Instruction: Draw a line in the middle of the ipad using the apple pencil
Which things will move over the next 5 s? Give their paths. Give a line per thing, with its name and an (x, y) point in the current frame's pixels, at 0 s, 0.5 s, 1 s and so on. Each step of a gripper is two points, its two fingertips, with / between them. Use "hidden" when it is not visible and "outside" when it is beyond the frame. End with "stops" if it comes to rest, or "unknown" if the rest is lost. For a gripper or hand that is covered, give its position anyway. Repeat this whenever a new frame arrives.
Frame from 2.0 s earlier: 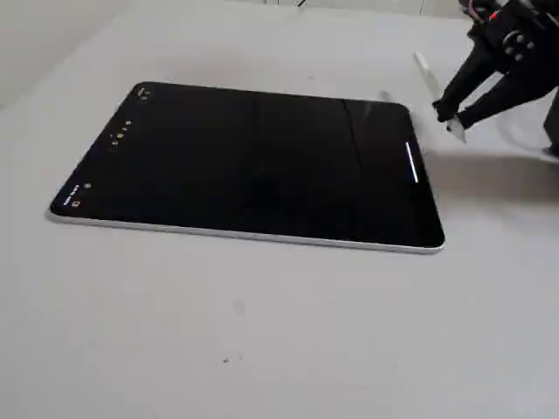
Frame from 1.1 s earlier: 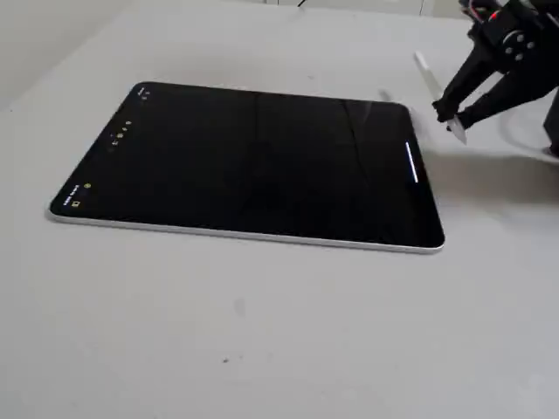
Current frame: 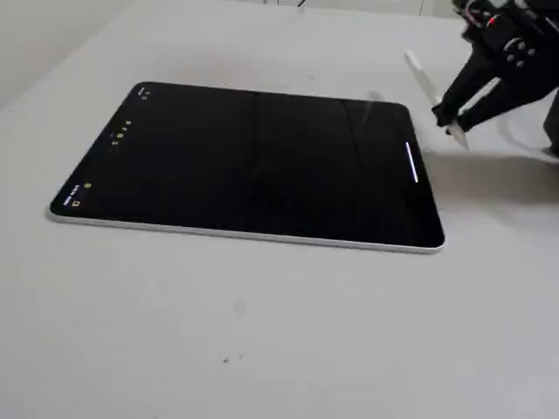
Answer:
white Apple Pencil: (438, 100) (398, 47) (345, 9) (275, 21) (208, 66) (204, 65) (226, 65) (248, 67) (271, 68) (279, 69) (279, 69)
black robot gripper: (439, 119)/(451, 130) (408, 77)/(411, 80) (341, 39)/(345, 35) (271, 55)/(276, 47) (211, 111)/(217, 100) (207, 109)/(212, 99) (229, 111)/(234, 100) (253, 113)/(258, 102) (277, 115)/(281, 104) (286, 115)/(291, 105) (286, 115)/(291, 105)

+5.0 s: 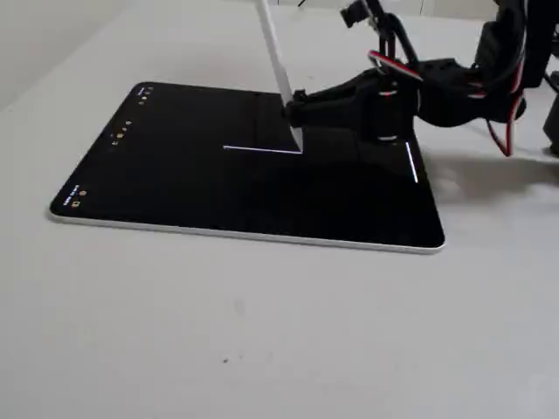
white Apple Pencil: (279, 69) (283, 25) (342, 8) (409, 53) (419, 98) stops
black robot gripper: (286, 115)/(291, 105) (274, 65)/(279, 58) outside (409, 60)/(419, 78) (421, 113)/(432, 126) stops

